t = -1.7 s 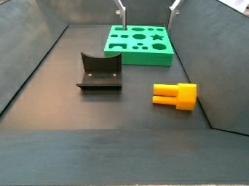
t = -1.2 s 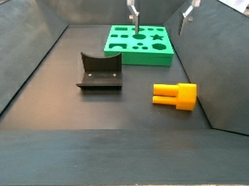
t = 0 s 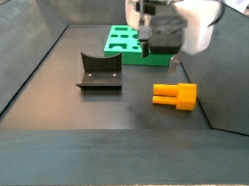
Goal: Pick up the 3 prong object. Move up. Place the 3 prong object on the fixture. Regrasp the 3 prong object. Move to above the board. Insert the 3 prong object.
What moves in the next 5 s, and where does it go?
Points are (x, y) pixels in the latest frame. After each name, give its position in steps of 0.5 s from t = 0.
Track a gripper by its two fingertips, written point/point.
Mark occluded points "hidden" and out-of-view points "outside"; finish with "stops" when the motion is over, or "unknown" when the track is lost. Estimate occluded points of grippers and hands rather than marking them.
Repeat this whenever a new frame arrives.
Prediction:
orange three-prong object: (177, 96) (177, 96) (177, 96) (178, 97) (178, 97) (179, 97) (182, 98) (187, 96) (192, 85) (198, 70) (193, 52)
gripper: (146, 58)/(169, 72) (150, 70)/(168, 88) (152, 80)/(161, 100) (155, 86)/(155, 106) (156, 88)/(156, 109) (157, 94)/(157, 104) (162, 94)/(162, 104) (162, 94)/(162, 103) (166, 82)/(166, 92) (169, 70)/(169, 79) (173, 53)/(175, 61)

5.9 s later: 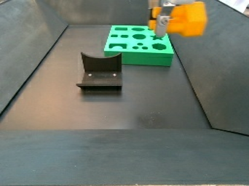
orange three-prong object: (180, 19) (158, 16) (137, 13) (115, 12) (100, 10) (99, 14) (100, 24) (99, 46) (99, 57) (100, 63) (100, 63)
gripper: (153, 28)/(158, 34) (134, 24)/(142, 29) (119, 22)/(130, 26) (100, 24)/(115, 28) (88, 24)/(105, 25) (91, 24)/(107, 24) (94, 44)/(108, 44) (95, 68)/(108, 68) (94, 79)/(106, 79) (85, 73)/(113, 73) (81, 53)/(111, 54)

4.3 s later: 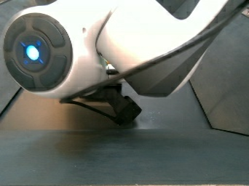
gripper: (87, 78)/(114, 78) (82, 62)/(112, 62) (79, 42)/(111, 42) (81, 8)/(114, 7) (82, 7)/(114, 5) (81, 8)/(114, 6) (82, 7)/(115, 5) (82, 6)/(116, 5) (81, 5)/(116, 3) (85, 20)/(119, 17) (88, 44)/(119, 41)

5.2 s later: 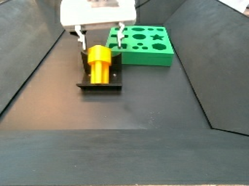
orange three-prong object: (100, 63) (100, 63) (100, 61) (101, 50) (101, 29) (101, 15) hidden hidden hidden hidden hidden
gripper: (89, 51)/(118, 48) (89, 63)/(117, 61) (94, 63)/(111, 62) (96, 51)/(109, 50) (95, 29)/(110, 29) (94, 5)/(110, 5) outside outside outside outside outside

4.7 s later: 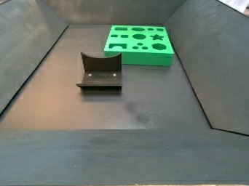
orange three-prong object: hidden hidden hidden (148, 5) (146, 17) (137, 28) (137, 30) (139, 30) (139, 33) (138, 37) (137, 40)
gripper: outside outside outside outside (144, 13)/(153, 15) (137, 23)/(142, 27) (137, 25)/(143, 29) (138, 25)/(144, 29) (141, 31)/(146, 35) (139, 36)/(144, 40) (137, 37)/(142, 41)

